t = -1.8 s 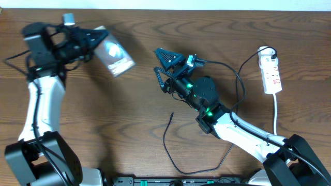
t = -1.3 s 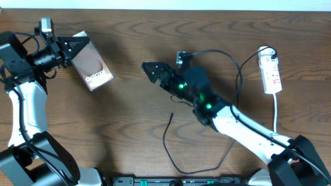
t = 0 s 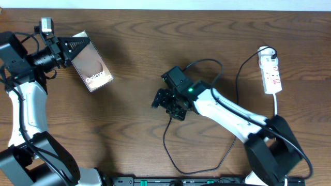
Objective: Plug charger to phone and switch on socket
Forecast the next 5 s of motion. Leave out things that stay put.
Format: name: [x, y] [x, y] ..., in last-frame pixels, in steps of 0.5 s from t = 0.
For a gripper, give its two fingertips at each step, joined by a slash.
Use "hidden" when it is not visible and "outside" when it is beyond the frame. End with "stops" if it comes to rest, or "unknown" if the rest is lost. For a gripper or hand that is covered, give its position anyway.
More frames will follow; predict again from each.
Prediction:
robot's right gripper: [153, 106]/[169, 115] [156, 111]/[172, 121] [160, 111]/[176, 121] [163, 111]/[177, 120] [162, 110]/[176, 117] [160, 111]/[176, 119] [162, 115]/[178, 123] [161, 116]/[177, 124] [162, 116]/[173, 122] [164, 117]/[171, 121] [165, 117]/[171, 121]

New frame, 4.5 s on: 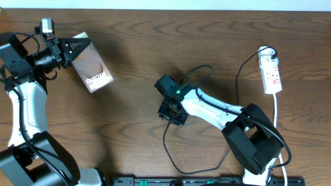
black charger cable: [214, 122] [214, 122] [214, 122] [214, 122] [214, 122] [215, 122] [214, 121] [209, 114] [196, 110] [193, 113] [191, 111]
robot's left gripper: [89, 41]/[89, 41] [89, 41]/[89, 41] [89, 41]/[89, 41] [89, 41]/[89, 41] [89, 42]/[89, 41] [89, 42]/[89, 42] [89, 42]/[89, 42] [89, 42]/[89, 42] [89, 42]/[89, 42] [92, 42]/[92, 42] [96, 42]/[96, 42]
robot's right gripper: [164, 117]/[171, 121] [165, 117]/[171, 121] [168, 116]/[172, 119] [169, 117]/[172, 119] [172, 119]/[175, 121] [173, 120]/[175, 121] [174, 120]/[174, 120] [152, 97]/[152, 97] [135, 102]/[135, 102] [125, 114]/[125, 114] [122, 109]/[122, 109]

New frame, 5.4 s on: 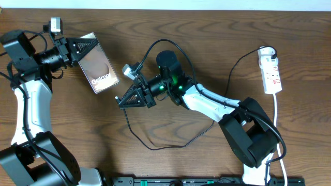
Galaxy smartphone: [98, 63] [100, 63] [101, 63] [101, 63] [102, 63] [105, 63] stops
robot's left gripper: [96, 42]/[96, 42] [100, 42]/[100, 42] [100, 42]/[100, 42] [100, 42]/[100, 42] [103, 42]/[103, 42] [107, 42]/[107, 42] stops
robot's right gripper: [120, 105]/[120, 105] [119, 102]/[119, 102] [122, 99]/[122, 99] [121, 103]/[121, 103] [119, 100]/[119, 100] [118, 99]/[118, 99] stops

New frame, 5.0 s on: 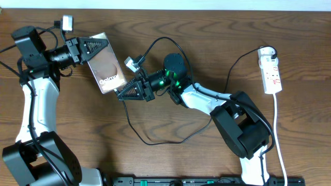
Galaxy smartphone: [107, 63] [105, 62] [103, 61] [97, 61] [87, 61] [79, 60] stops
black charger cable: [188, 105] [187, 105] [185, 104] [184, 102] [190, 103] [204, 106] [223, 111] stops
robot's left gripper: [107, 42]/[107, 42] [106, 42]/[106, 41] [103, 40]/[103, 40] [102, 40]/[102, 40] [74, 39]/[74, 39] stops
robot's right gripper: [119, 97]/[119, 96] [116, 93]/[116, 93] [112, 92]/[112, 92] [111, 90]/[111, 90] [121, 85]/[121, 85] [156, 82]/[156, 82] [192, 82]/[192, 82] [183, 90]/[207, 93] [174, 89]/[197, 95] [172, 98]/[194, 105] [184, 95]/[193, 98]

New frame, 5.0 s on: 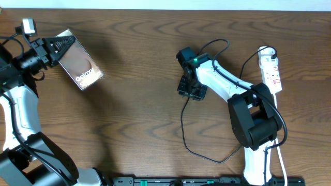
Galaxy smartphone: [79, 59] [79, 59] [79, 59] [82, 59] [86, 59] [92, 59] [95, 57] [95, 55] [95, 55] [96, 53] [96, 52]
black charger cable: [223, 113] [223, 113] [223, 113] [213, 111] [201, 109] [193, 106] [190, 104] [189, 101] stops
robot's left gripper: [74, 39]/[74, 39] [74, 39]/[74, 39] [74, 39]/[74, 39] [74, 39]/[74, 39] [75, 39]/[75, 39] [91, 38]/[91, 38] [93, 36]/[93, 36] [91, 35]/[92, 34] [91, 35]/[92, 34] [94, 34]/[94, 34] [93, 32]/[93, 32]
robot's right gripper: [185, 95]/[193, 98] [188, 95]/[190, 96] [190, 95]/[190, 95] [153, 88]/[153, 88] [135, 94]/[135, 94] [121, 96]/[121, 96] [119, 92]/[119, 92] [116, 87]/[116, 87] [114, 86]/[114, 86] [112, 88]/[112, 88] [112, 89]/[112, 89]

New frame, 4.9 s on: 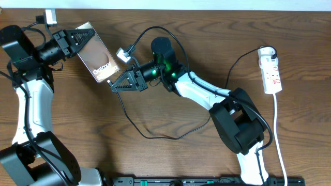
robot's right gripper: [112, 89]/[112, 89] [113, 88]/[113, 88] [113, 88]/[113, 88] [115, 87]/[115, 87] [115, 88]/[115, 88] [116, 88]/[116, 88] [116, 86]/[116, 86] [115, 83]/[115, 83] [113, 80]/[113, 80] [112, 78]/[113, 74] [112, 75]/[114, 68]

